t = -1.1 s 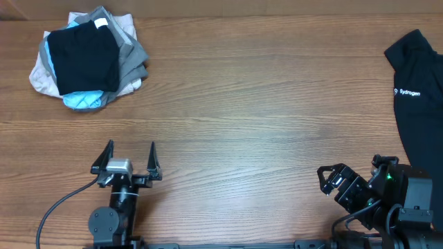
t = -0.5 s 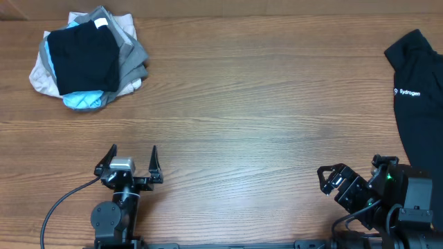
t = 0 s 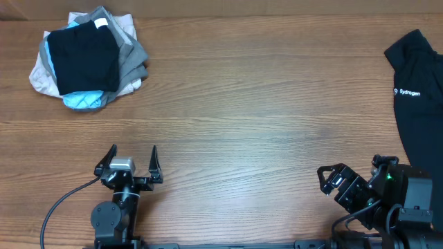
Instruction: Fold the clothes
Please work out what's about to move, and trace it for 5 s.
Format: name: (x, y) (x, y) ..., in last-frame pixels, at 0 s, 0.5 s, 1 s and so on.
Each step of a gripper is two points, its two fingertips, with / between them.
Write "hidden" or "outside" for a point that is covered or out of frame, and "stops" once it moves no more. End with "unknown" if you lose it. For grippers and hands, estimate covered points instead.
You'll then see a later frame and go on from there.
robot's right gripper: (318, 171)/(345, 191) (318, 171)/(345, 191) (318, 171)/(345, 191) (324, 160)/(349, 172) (311, 142)/(334, 143) (327, 135)/(353, 139) (324, 138)/(353, 142) stops

